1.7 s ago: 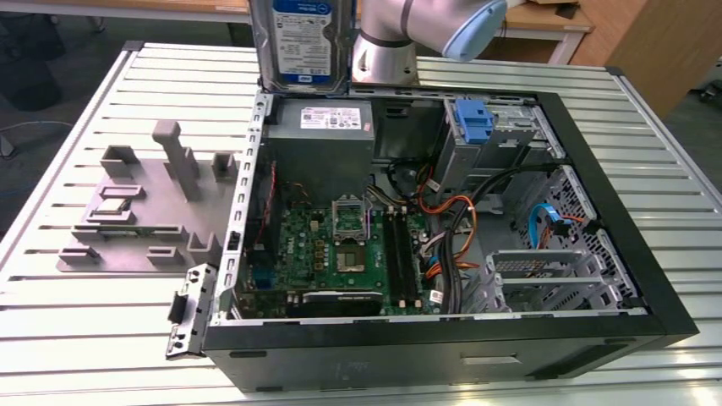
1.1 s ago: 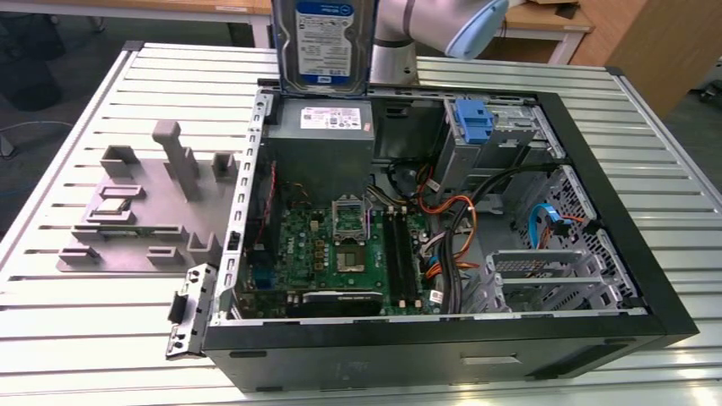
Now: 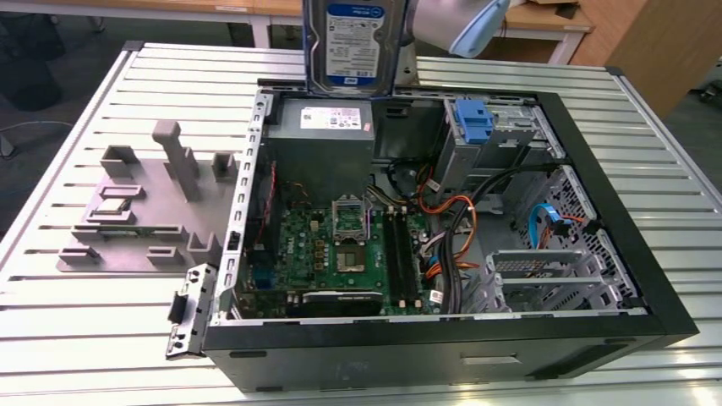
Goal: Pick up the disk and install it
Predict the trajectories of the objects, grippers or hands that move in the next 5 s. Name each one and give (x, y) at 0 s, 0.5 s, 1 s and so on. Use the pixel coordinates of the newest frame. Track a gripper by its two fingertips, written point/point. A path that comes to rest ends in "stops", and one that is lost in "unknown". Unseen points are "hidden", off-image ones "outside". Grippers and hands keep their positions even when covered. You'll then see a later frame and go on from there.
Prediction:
hard disk in blue caddy: (354, 36) (358, 38) (362, 40) (364, 43) (367, 47) (369, 51) (371, 56) (373, 60) (376, 65) (380, 69) (383, 74)
gripper: outside outside outside/(367, 3) outside/(370, 6) outside/(372, 10) (373, 2)/(375, 16) (376, 7)/(377, 20) (378, 11)/(380, 26) (381, 16)/(383, 31) (385, 21)/(386, 36) (389, 27)/(390, 42)

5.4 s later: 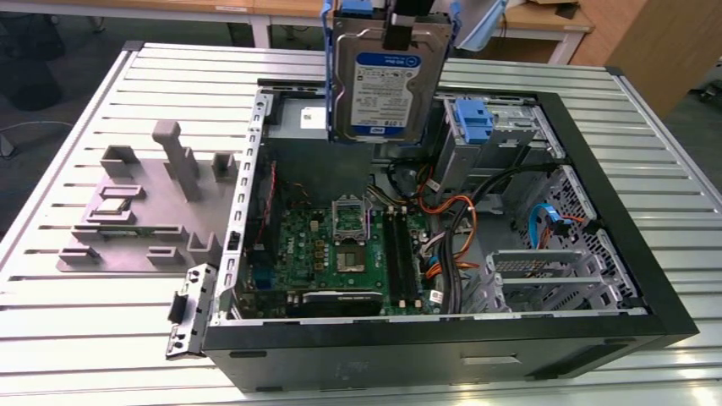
hard disk in blue caddy: (386, 78) (390, 83) (394, 89) (397, 96) (400, 103) (403, 110) (407, 118) (410, 126) (413, 134) (416, 142) (420, 151)
gripper: (391, 31)/(393, 47) (395, 37)/(397, 53) (398, 43)/(401, 60) (402, 50)/(405, 67) (405, 57)/(408, 75) (408, 64)/(411, 83) (411, 72)/(414, 92) (414, 80)/(418, 100) (418, 88)/(422, 109) (422, 96)/(426, 119) (426, 105)/(430, 128)

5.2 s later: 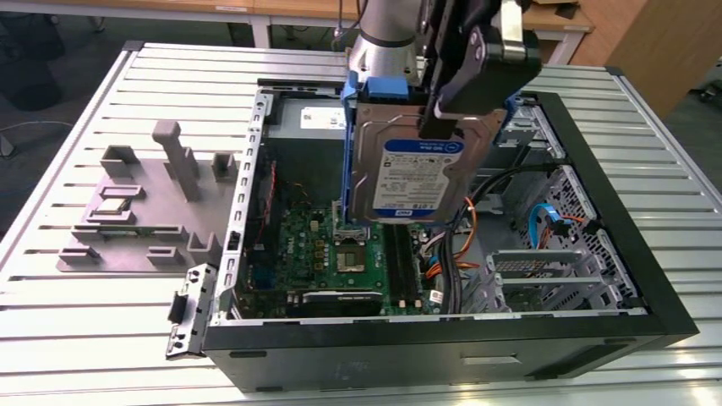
hard disk in blue caddy: (421, 155) (426, 164) (430, 172) (433, 178) (435, 184) (436, 185) (437, 187) (443, 188) (455, 189) (472, 189) (485, 191)
gripper: (427, 108)/(432, 132) (432, 118)/(437, 143) (436, 126)/(441, 152) (439, 132)/(445, 159) (442, 138)/(447, 166) (443, 141)/(448, 168) (443, 141)/(448, 168) (444, 143)/(450, 170) (458, 144)/(464, 171) (476, 144)/(484, 171) (491, 145)/(499, 172)

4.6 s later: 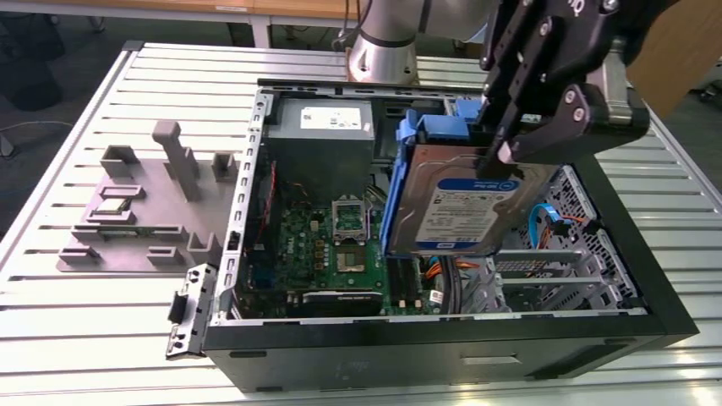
hard disk in blue caddy: (475, 189) (488, 191) (500, 195) (510, 199) (520, 202) (533, 204) (545, 204) (558, 203) (571, 203) (582, 203) (590, 204)
gripper: (480, 144)/(487, 171) (493, 146)/(502, 173) (504, 149)/(513, 177) (515, 153)/(524, 181) (525, 157)/(535, 186) (535, 159)/(546, 187) (552, 160)/(564, 188) (563, 160)/(575, 188) (576, 160)/(588, 188) (592, 160)/(605, 188) (610, 161)/(625, 188)

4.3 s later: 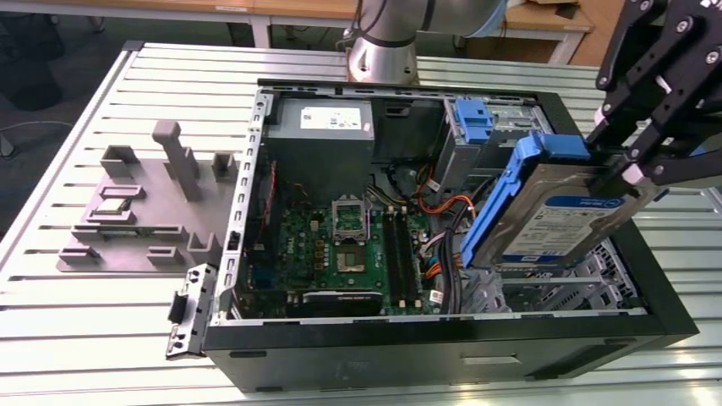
hard disk in blue caddy: (579, 203) (587, 204) (595, 204) (603, 205) (607, 208) (605, 211) (602, 209) (600, 209) (598, 211) stops
gripper: (586, 160)/(599, 188) (603, 161)/(617, 188) (621, 161)/(636, 189) (634, 163)/(649, 190) (638, 166)/(654, 193) (634, 170)/(649, 197) (632, 170)/(647, 197) (630, 169)/(644, 196) (626, 173)/(640, 200) stops

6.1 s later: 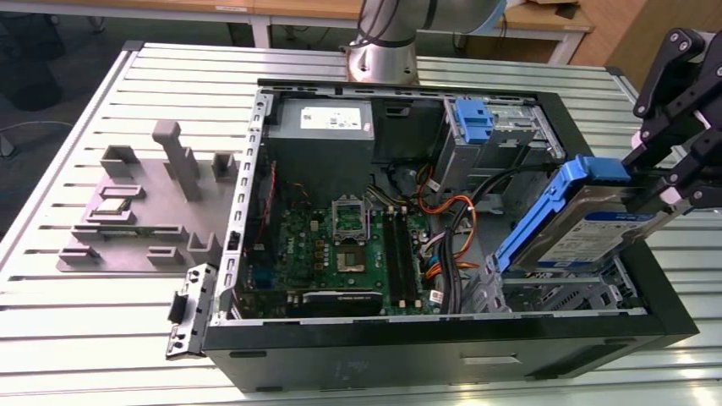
hard disk in blue caddy: (593, 217) (591, 219) (589, 222) (587, 224) (584, 227) (581, 231) (578, 236) (575, 240) (572, 245) (569, 247) (567, 250)
gripper: (623, 178)/(637, 204) (621, 180)/(635, 206) (616, 185)/(629, 211) (612, 190)/(625, 216) (612, 190)/(624, 216) (609, 193)/(622, 219) (603, 199)/(615, 225) (597, 206)/(608, 231) (591, 212)/(602, 237) (586, 218)/(596, 243) (583, 221)/(593, 246)

